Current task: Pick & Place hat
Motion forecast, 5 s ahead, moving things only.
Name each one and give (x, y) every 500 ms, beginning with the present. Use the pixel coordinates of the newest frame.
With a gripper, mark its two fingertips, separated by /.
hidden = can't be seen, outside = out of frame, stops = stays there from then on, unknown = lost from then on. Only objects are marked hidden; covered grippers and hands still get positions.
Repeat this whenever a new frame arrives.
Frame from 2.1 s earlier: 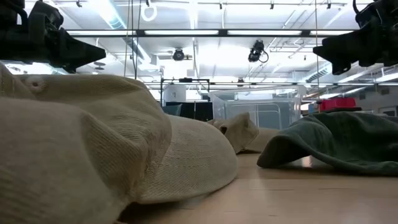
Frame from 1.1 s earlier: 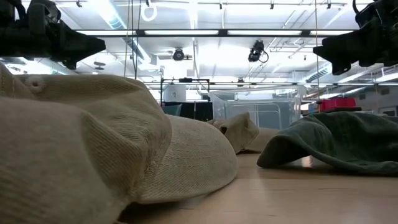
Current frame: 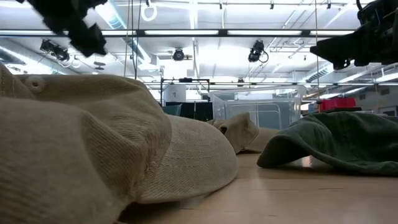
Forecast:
dark green cap: hidden hidden hidden hidden (130, 53) (127, 86) hidden hidden hidden hidden hidden
robot's left gripper: (104, 58)/(91, 43) (85, 103)/(63, 92) (76, 138)/(55, 134) (104, 51)/(103, 50) (137, 45)/(137, 45) (126, 102)/(126, 102) (114, 118)/(112, 118) (144, 78)/(140, 77) (160, 66)/(157, 65) stops
robot's right gripper: (317, 45)/(310, 50) (317, 46)/(310, 52) (317, 46)/(310, 52) (317, 46)/(310, 52) (317, 46)/(310, 52) (317, 46)/(310, 52) (317, 46)/(310, 52) (315, 46)/(309, 52) (310, 24)/(304, 33) (307, 75)/(297, 83) (342, 127)/(324, 131)

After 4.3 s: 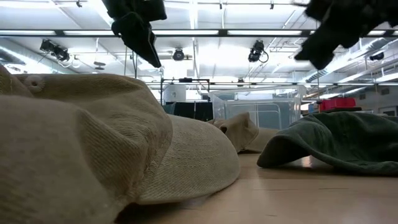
dark green cap: (339, 143) (339, 143) (344, 140) (327, 127) (276, 98) (225, 70) (219, 70) (174, 66) (138, 63) hidden hidden
robot's left gripper: (160, 67)/(157, 66) (160, 67)/(157, 66) (159, 67)/(157, 66) (172, 53)/(171, 45) (185, 38)/(185, 26) (196, 42)/(197, 30) (197, 37)/(197, 36) (168, 31)/(168, 31) (127, 38)/(127, 37) (119, 76)/(120, 75) (108, 88)/(115, 85)
robot's right gripper: (302, 51)/(295, 62) (327, 100)/(311, 107) (339, 131)/(335, 131) (291, 81)/(290, 80) (234, 48)/(234, 48) (223, 45)/(223, 44) (224, 50)/(220, 44) (237, 52)/(235, 45) (244, 60)/(241, 53) (243, 62)/(240, 55) (243, 64)/(240, 57)

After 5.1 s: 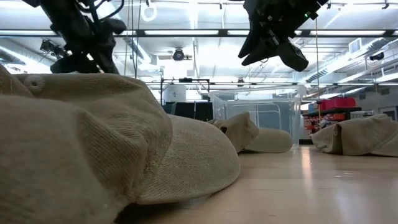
dark green cap: hidden (109, 95) hidden hidden hidden (118, 103) (133, 84) (155, 58) (137, 87) (143, 105) (141, 108)
blue-grey bin: (136, 126) (136, 126) (137, 126) (137, 126) (137, 126) (141, 126) (152, 126) (158, 126) stops
robot's left gripper: (108, 87)/(116, 81) (113, 44)/(120, 34) (99, 42)/(96, 41) (73, 71)/(59, 77) (73, 87)/(58, 95) (84, 90)/(79, 94) (99, 71)/(99, 72) (114, 42)/(114, 42) (93, 74)/(93, 74) (101, 87)/(94, 94) (143, 56)/(144, 60)
robot's right gripper: (243, 63)/(240, 57) (242, 66)/(238, 60) (237, 68)/(233, 62) (227, 68)/(223, 63) (226, 69)/(223, 64) (226, 69)/(223, 64) (227, 69)/(223, 64) (227, 69)/(223, 64) (227, 69)/(224, 65) (227, 69)/(223, 65) (226, 72)/(222, 68)

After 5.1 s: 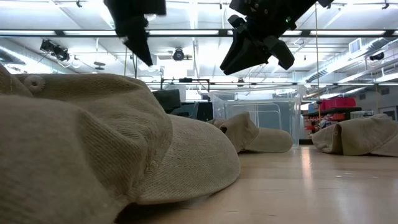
dark green cap: (140, 108) (137, 110) (134, 112) (132, 114) stops
dark green cap: hidden hidden hidden hidden hidden hidden hidden hidden (354, 53) (291, 62) (257, 66)
blue-grey bin: (158, 126) (158, 126) (155, 126) (151, 126) stops
robot's left gripper: (151, 65)/(151, 67) (131, 111)/(131, 111) (131, 103)/(131, 103) (146, 87)/(147, 89) (159, 81)/(162, 82) (160, 83)/(164, 84) (161, 90)/(164, 91) (162, 91)/(166, 91) (196, 59)/(200, 50) (208, 38)/(213, 24) (207, 38)/(212, 25)
robot's right gripper: (226, 72)/(222, 68) (230, 76)/(226, 72) (239, 84)/(236, 81) (273, 90)/(267, 88) outside outside outside outside outside (264, 31)/(264, 31) (256, 39)/(256, 39)

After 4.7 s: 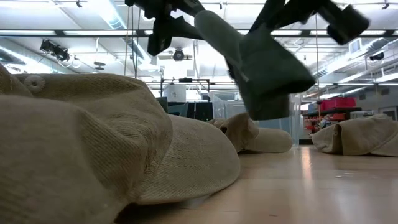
dark green cap: (259, 66) (256, 67) (254, 67) (227, 67) (195, 67) (164, 85) (134, 102) (127, 104) (127, 102) (126, 100) (126, 105)
robot's left gripper: (207, 37)/(213, 23) (208, 40)/(213, 27) (209, 36)/(215, 22) (210, 30)/(211, 29) (182, 35)/(183, 35) (134, 38)/(135, 38) (132, 78)/(134, 78) (132, 83)/(138, 78) (139, 37)/(145, 26) (119, 82)/(122, 81) (115, 103)/(115, 103)
robot's right gripper: (250, 40)/(250, 40) (274, 44)/(274, 44) (247, 40)/(247, 40) (234, 37)/(230, 33) (258, 48)/(254, 39) (268, 49)/(265, 41) (269, 51)/(265, 43) (269, 52)/(265, 44) (269, 52)/(265, 44) (267, 51)/(263, 44) (265, 49)/(261, 43)

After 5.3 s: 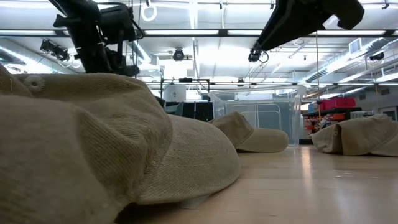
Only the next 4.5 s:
tan cap: (243, 134) (243, 134) (243, 134) (243, 135) (240, 107) (245, 66) (256, 78) (263, 99) (267, 111) (270, 112)
clear plastic bin: (256, 117) (256, 117) (256, 117) (256, 117) (256, 117) (257, 117) (259, 117) (262, 117) (265, 117) (267, 117)
robot's left gripper: (115, 109)/(115, 109) (135, 61)/(135, 61) (149, 44)/(150, 43) (149, 44)/(152, 41) (149, 44)/(152, 41) (149, 48)/(153, 46) stops
robot's right gripper: (263, 49)/(259, 44) (262, 82)/(256, 77) (229, 94)/(221, 87) (237, 136)/(225, 127) (227, 96)/(226, 96) (240, 35)/(240, 35) (243, 76)/(243, 75) (245, 91)/(245, 90) (254, 100)/(253, 99) (256, 98)/(254, 93)

